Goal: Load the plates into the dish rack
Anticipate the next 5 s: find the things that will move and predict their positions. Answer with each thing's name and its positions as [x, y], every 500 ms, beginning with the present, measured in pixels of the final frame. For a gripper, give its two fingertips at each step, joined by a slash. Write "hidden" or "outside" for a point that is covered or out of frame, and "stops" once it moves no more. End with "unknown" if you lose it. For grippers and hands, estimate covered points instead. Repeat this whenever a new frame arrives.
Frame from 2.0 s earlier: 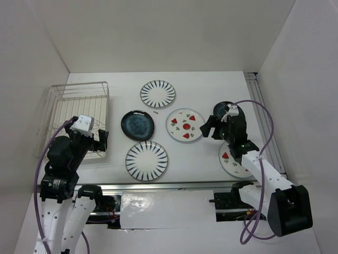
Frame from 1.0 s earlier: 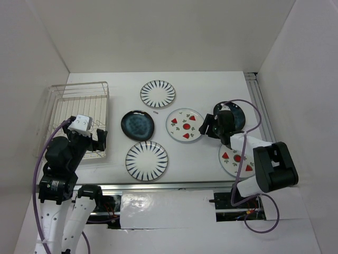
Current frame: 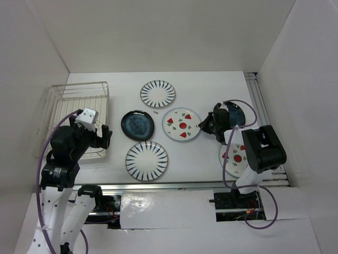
white watermelon-pattern plate: [182, 124] [181, 126] [179, 124] [172, 120] [155, 120] [149, 117] [102, 95] [46, 107] [37, 119] [35, 124] [40, 128]
robot's left gripper: [92, 124]/[112, 130] [107, 106]/[124, 113] [128, 109]/[140, 111] [139, 116]/[148, 116] [140, 122]/[148, 121] [139, 116]/[140, 116] [94, 97]/[96, 97] [30, 110]/[33, 110] [22, 122]/[26, 122] [22, 126]/[26, 126] [28, 131]/[31, 130]
robot's right gripper: [200, 126]/[200, 126] [201, 129]/[201, 129] [199, 124]/[199, 124] [192, 122]/[192, 122] [175, 117]/[175, 117] [170, 115]/[170, 115] [172, 109]/[184, 111] [177, 122]/[191, 122] [167, 134]/[182, 132] [167, 135]/[181, 133] [166, 136]/[181, 135]

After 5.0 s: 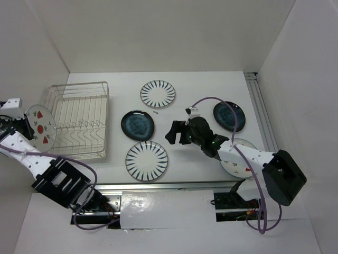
large blue-striped white plate: [147, 161] [147, 161] [147, 161] [147, 161] [147, 161] [147, 161] [147, 161] [144, 162] [156, 163] [158, 151] [149, 139]
robot's left gripper: [29, 131]/[32, 130] [32, 132]/[36, 131] [34, 134]/[39, 133] [21, 127]/[35, 126] [6, 105]/[35, 107] [52, 109]/[74, 113] [57, 106]/[73, 105] [92, 105]/[107, 107] [113, 110]/[128, 115] [122, 123]/[134, 128] [123, 126]/[135, 130]
robot's right gripper: [166, 136]/[181, 135] [163, 139]/[178, 137] [163, 141]/[177, 139] [163, 142]/[177, 141] [165, 144]/[179, 143] [162, 154]/[175, 152] [161, 155]/[169, 154] [163, 154]/[163, 154] [178, 157]/[178, 157] [180, 145]/[180, 145] [170, 132]/[170, 132]

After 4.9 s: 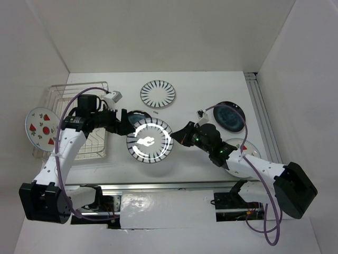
large blue-striped white plate: [150, 140] [144, 136] [140, 131] [115, 119] [75, 113] [44, 114] [38, 121] [45, 126] [49, 128] stops
robot's left gripper: [123, 125]/[135, 130] [129, 129]/[132, 130] [125, 123]/[127, 124] [102, 111]/[104, 111] [51, 97]/[55, 97] [21, 106]/[25, 106] [17, 111]/[21, 111] [31, 116]/[35, 116] [41, 120]/[45, 121] [32, 117]/[43, 118] [19, 103]/[38, 105]
robot's right gripper: [172, 135]/[172, 135] [165, 130]/[165, 130] [162, 125]/[163, 125] [154, 118]/[162, 118] [157, 122]/[169, 122] [158, 129]/[171, 129] [157, 133]/[171, 133] [157, 136]/[171, 136] [156, 138]/[170, 138] [153, 138]/[166, 138] [149, 135]/[163, 136]

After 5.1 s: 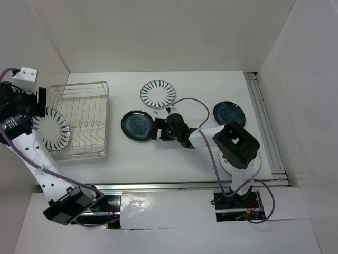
dark teal plate: [137, 125] [137, 125] [140, 127] [144, 128] [141, 120] [137, 119] [133, 118] [128, 118] [98, 110] [56, 101] [38, 113]
robot's left gripper: [21, 99]/[43, 102] [67, 105]/[84, 109] [76, 108]/[91, 112] [88, 107]/[102, 110] [106, 105]/[122, 110] [107, 105]/[123, 108] [115, 110]/[124, 112] [117, 111]/[120, 111] [88, 96]/[90, 96] [34, 96]/[37, 95] [16, 106]/[20, 106]
robot's right gripper: [149, 135]/[162, 135] [147, 129]/[155, 131] [152, 128]/[152, 128] [159, 130]/[159, 130] [157, 121]/[157, 121] [155, 121]/[155, 121] [152, 119]/[152, 119] [151, 119]/[151, 119] [147, 116]/[154, 116] [152, 118]/[161, 117] [150, 126]/[160, 127]

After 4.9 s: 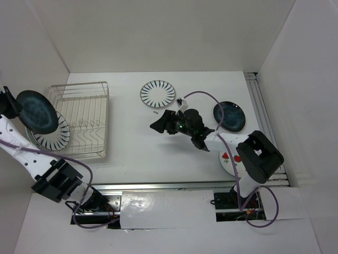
dark teal plate: [37, 112] [42, 120] [47, 121] [58, 127] [60, 128] stops
robot's left gripper: [17, 105]/[21, 105] [23, 112]/[27, 112] [31, 113]/[35, 112] [46, 119]/[50, 119] [47, 119]/[50, 119] [45, 120]/[52, 120] [31, 113]/[52, 113] [55, 98]/[76, 101] [90, 93]/[108, 96] [101, 92]/[118, 96] [100, 98]/[118, 101]
robot's right gripper: [151, 125]/[160, 126] [151, 127]/[161, 128] [151, 128]/[161, 129] [151, 128]/[161, 129] [151, 130]/[161, 131] [150, 130]/[161, 130] [150, 127]/[161, 128] [157, 110]/[168, 114] [164, 104]/[176, 110] [169, 94]/[177, 99] [170, 94]/[173, 96]

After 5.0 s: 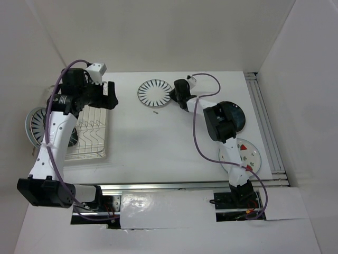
small blue-striped white plate: [155, 93] [153, 99] [150, 119] [139, 110] [133, 111] [110, 107] [65, 100] [53, 114] [57, 121] [64, 129] [64, 129]
robot's left gripper: [100, 98]/[118, 102] [111, 104]/[126, 106] [119, 106]/[133, 108] [116, 108]/[131, 109] [121, 107]/[123, 106] [101, 104]/[103, 103] [46, 95]/[50, 95] [40, 109]/[43, 109] [45, 117]/[48, 117] [52, 125]/[55, 124] [52, 125]/[56, 125]
robot's right gripper: [170, 94]/[173, 96] [170, 103]/[170, 103] [167, 118]/[167, 118] [157, 108]/[157, 108] [151, 112]/[151, 112] [140, 98]/[149, 101] [156, 105]/[169, 105] [181, 113]/[195, 113] [194, 108]/[209, 111] [221, 111]/[236, 119] [229, 119]/[243, 128]

